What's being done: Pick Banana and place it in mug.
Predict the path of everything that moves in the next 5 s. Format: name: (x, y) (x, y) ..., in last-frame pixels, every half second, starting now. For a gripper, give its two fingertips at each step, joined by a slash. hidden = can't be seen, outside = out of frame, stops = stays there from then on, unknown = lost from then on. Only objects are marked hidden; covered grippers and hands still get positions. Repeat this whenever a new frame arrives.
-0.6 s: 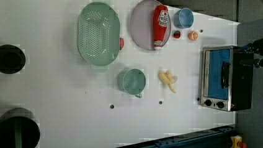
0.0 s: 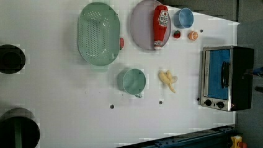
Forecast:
peeled yellow toy banana: (168, 80) (168, 80) (168, 80) (167, 80) (165, 79) (173, 75) (208, 71) (230, 71) (197, 77) (156, 82) (143, 81)
black robot gripper: (245, 72)/(255, 89) (215, 72)/(223, 82) (185, 72)/(192, 74) (168, 80)/(173, 79) (164, 81)/(169, 81) (173, 76)/(175, 78) (208, 71)/(209, 73) (229, 71)/(230, 73) (197, 78)/(197, 80) (155, 83)/(156, 85) (145, 80)/(152, 84)

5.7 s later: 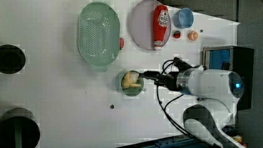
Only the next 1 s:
black robot gripper: (139, 75)/(153, 82) (170, 78)/(186, 89) (239, 56)/(248, 74)

